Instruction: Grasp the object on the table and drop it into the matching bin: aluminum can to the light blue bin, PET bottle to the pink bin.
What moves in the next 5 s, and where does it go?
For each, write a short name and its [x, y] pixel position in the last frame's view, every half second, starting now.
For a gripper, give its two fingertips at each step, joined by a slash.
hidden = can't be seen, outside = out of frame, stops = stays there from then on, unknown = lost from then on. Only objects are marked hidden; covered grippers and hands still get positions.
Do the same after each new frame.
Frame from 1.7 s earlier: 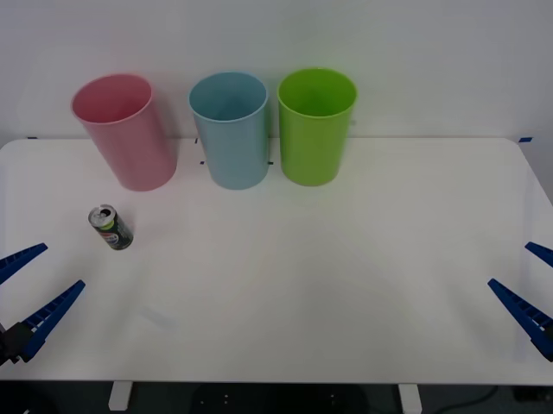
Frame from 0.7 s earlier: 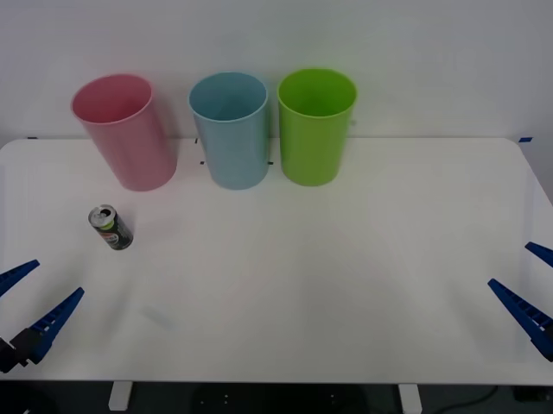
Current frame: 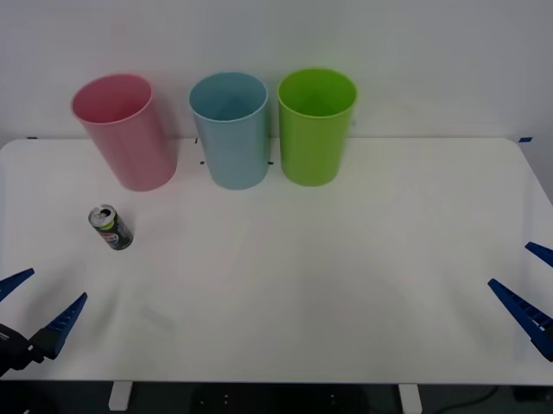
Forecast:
black aluminum soda can: [111, 228] [111, 228] [111, 228] [111, 228] [111, 228] [111, 228] [112, 227] [114, 226] [119, 220] [123, 211] [116, 198]
robot's left gripper: [80, 293]/[30, 271] [95, 284]/[48, 272] [110, 262]/[67, 256] [122, 244]/[80, 241] [132, 228]/[89, 226] [142, 218]/[101, 217] [143, 217]/[103, 216] [128, 217]/[117, 216] [125, 214]/[122, 214] [138, 199]/[135, 198] [126, 189]/[123, 188]

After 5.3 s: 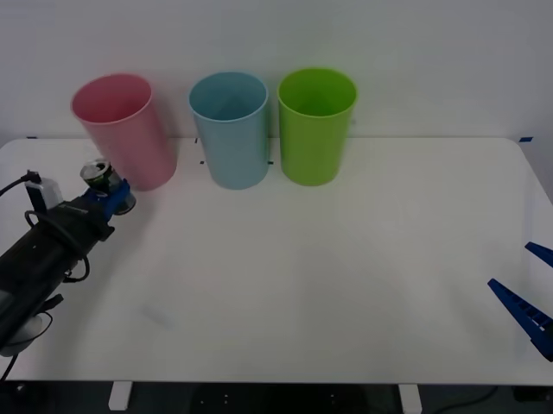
black aluminum soda can: [108, 187] [108, 150] [117, 100] [151, 55] [187, 39] [211, 34] [220, 36] hidden hidden hidden hidden
robot's left gripper: [120, 177]/[117, 176] [121, 137]/[118, 137] [131, 87]/[128, 87] [164, 41]/[161, 41] [198, 26]/[195, 27] [220, 25]/[217, 25] [229, 27]/[226, 27] [241, 27]/[214, 27] [246, 26]/[201, 25] [232, 36]/[188, 36] [202, 61]/[159, 59]

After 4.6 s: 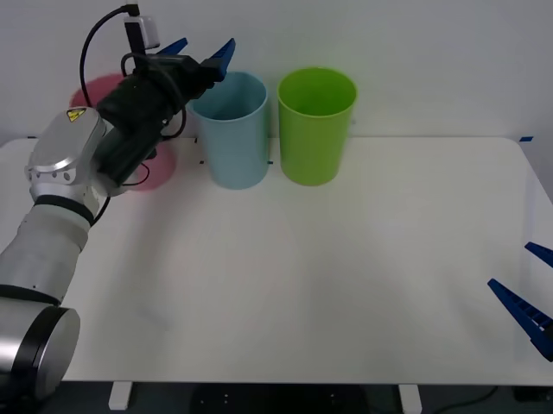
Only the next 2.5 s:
robot's left gripper: [227, 39]/[184, 39] [195, 69]/[152, 66] [153, 120]/[109, 108] [96, 167]/[55, 143] [52, 210]/[10, 181] [36, 234]/outside

